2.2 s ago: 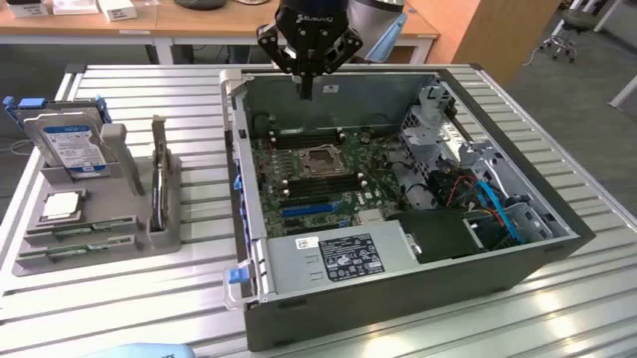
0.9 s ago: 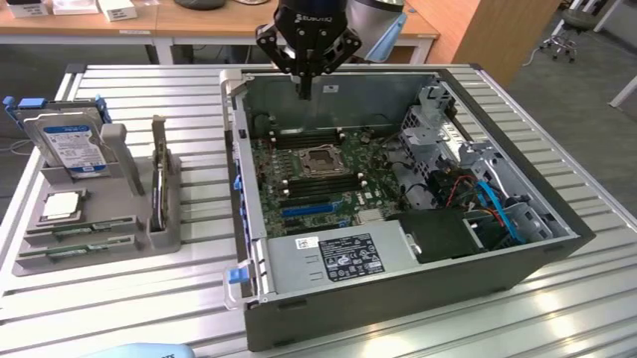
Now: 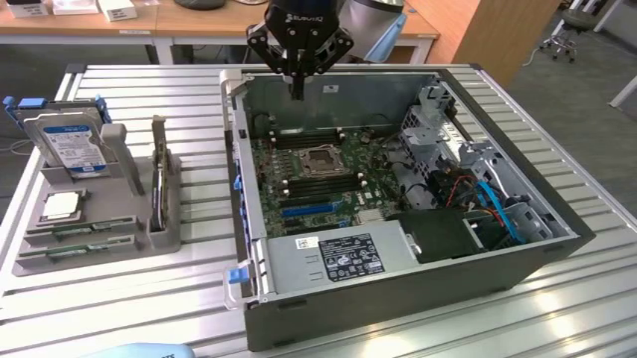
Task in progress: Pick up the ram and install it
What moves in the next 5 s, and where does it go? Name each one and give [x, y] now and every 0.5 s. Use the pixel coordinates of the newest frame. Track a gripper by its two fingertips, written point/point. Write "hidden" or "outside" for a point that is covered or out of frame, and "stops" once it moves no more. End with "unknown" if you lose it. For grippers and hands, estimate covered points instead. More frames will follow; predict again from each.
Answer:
black robot gripper: [295, 99]/[301, 99] [288, 99]/[294, 99] [282, 99]/[288, 99] [274, 100]/[280, 100] [264, 100]/[270, 100] [252, 100]/[258, 100] [241, 101]/[247, 101] [230, 101]/[236, 101] [219, 101]/[225, 101] [204, 102]/[210, 102] [192, 103]/[198, 103]

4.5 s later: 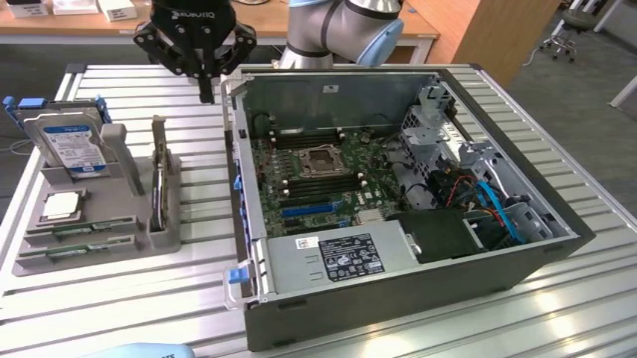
black robot gripper: [204, 102]/[210, 102] [192, 103]/[198, 103] [179, 104]/[185, 104] [165, 104]/[171, 104] [151, 104]/[157, 104] [137, 104]/[143, 104] [120, 105]/[126, 105] [108, 106]/[113, 106] [92, 107]/[98, 107] [77, 107]/[83, 107] [67, 108]/[73, 108]

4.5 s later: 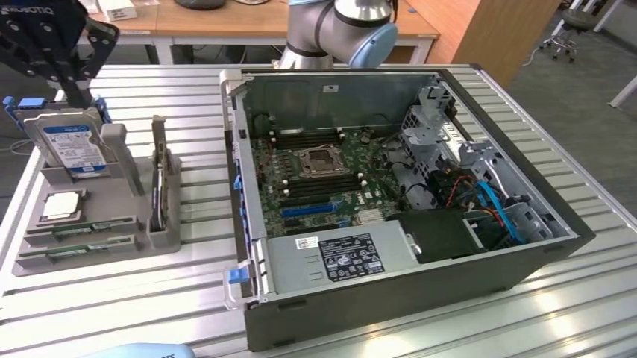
black robot gripper: [77, 107]/[83, 107] [67, 108]/[73, 108] [57, 108]/[63, 108] [48, 108]/[53, 108] [38, 108]/[44, 108] [39, 108]/[45, 108] [45, 108]/[51, 108] [50, 109]/[56, 109] [51, 110]/[57, 110] [49, 115]/[55, 115] [48, 118]/[54, 118]

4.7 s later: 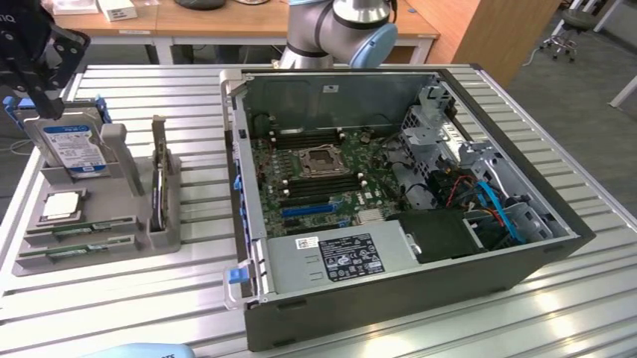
black robot gripper: [49, 117]/[55, 117] [48, 119]/[54, 119] [47, 121]/[53, 121] [47, 123]/[53, 123] [46, 125]/[52, 125] [46, 126]/[52, 126] [46, 128]/[52, 128] [47, 130]/[53, 130] [47, 132]/[53, 132] stops

